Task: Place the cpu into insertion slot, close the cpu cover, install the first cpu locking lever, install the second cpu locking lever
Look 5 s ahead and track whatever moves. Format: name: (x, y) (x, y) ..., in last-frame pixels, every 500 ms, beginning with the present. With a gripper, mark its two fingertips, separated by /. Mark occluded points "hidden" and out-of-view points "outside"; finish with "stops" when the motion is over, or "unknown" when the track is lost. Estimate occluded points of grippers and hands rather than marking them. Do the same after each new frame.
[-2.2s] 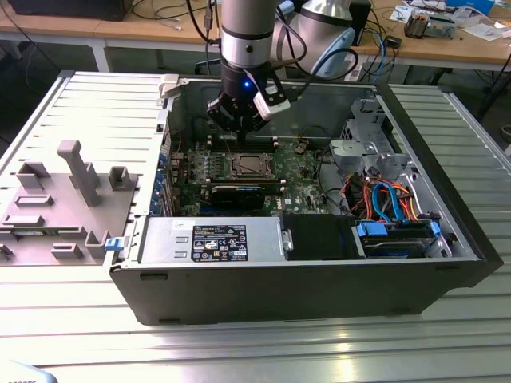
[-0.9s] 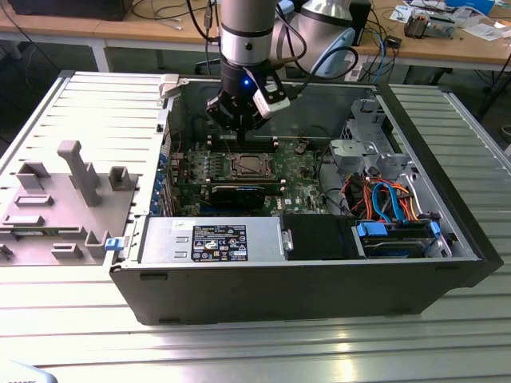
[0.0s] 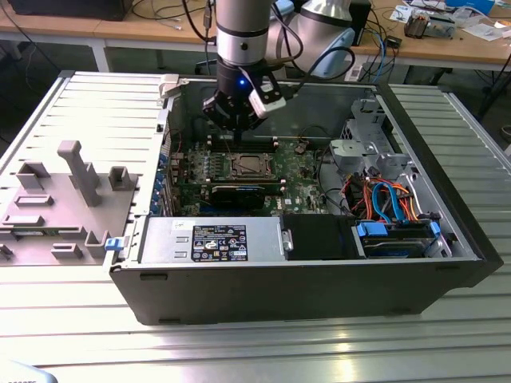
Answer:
gripper: (237, 144)/(237, 144) (236, 144)/(236, 144) (235, 144)/(235, 144) (234, 144)/(233, 144) (233, 144)/(233, 144) (232, 144)/(232, 144) (231, 144)/(231, 144) (229, 144)/(229, 144) (225, 144)/(225, 144) (221, 143)/(221, 143) (215, 138)/(214, 138)

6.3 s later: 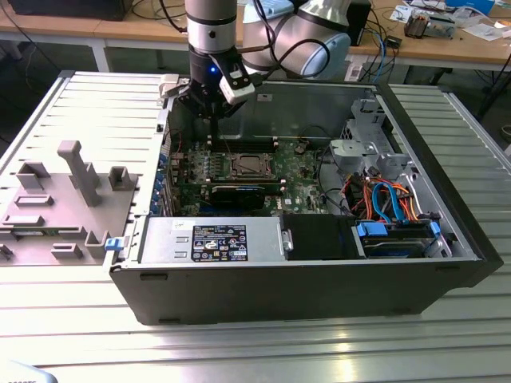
gripper: (214, 133)/(214, 133) (216, 133)/(215, 133) (217, 133)/(217, 133) (218, 133)/(217, 133) (219, 133)/(219, 133) (220, 133)/(220, 133) (221, 133)/(221, 133) (223, 133)/(222, 133) stops

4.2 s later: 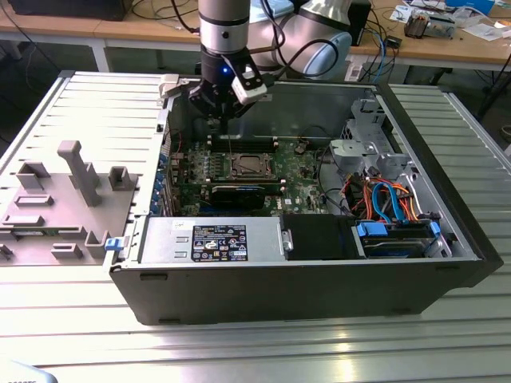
metal CPU locking lever: (230, 143) (230, 143) (232, 143) (237, 144) (241, 144) (245, 145) stops
gripper: (224, 133)/(224, 133) (225, 133)/(225, 133) (226, 133)/(226, 133) (228, 133)/(227, 133) (229, 133)/(228, 133) (230, 133)/(230, 133) stops

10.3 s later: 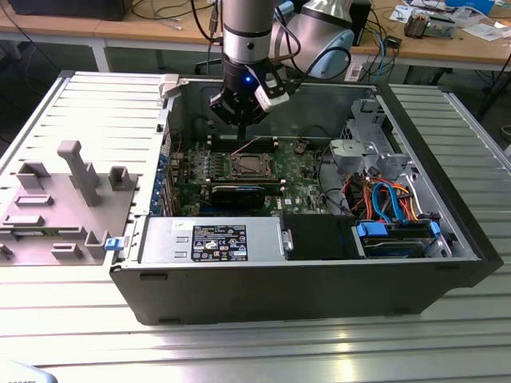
gripper: (241, 138)/(241, 138) (241, 139)/(241, 139) (241, 141)/(241, 141) (242, 143)/(242, 143) (244, 144)/(243, 144) (246, 146)/(246, 146) (249, 148)/(249, 148) (251, 150)/(250, 150) (252, 151)/(252, 151) (253, 152)/(253, 152) (253, 147)/(253, 147)

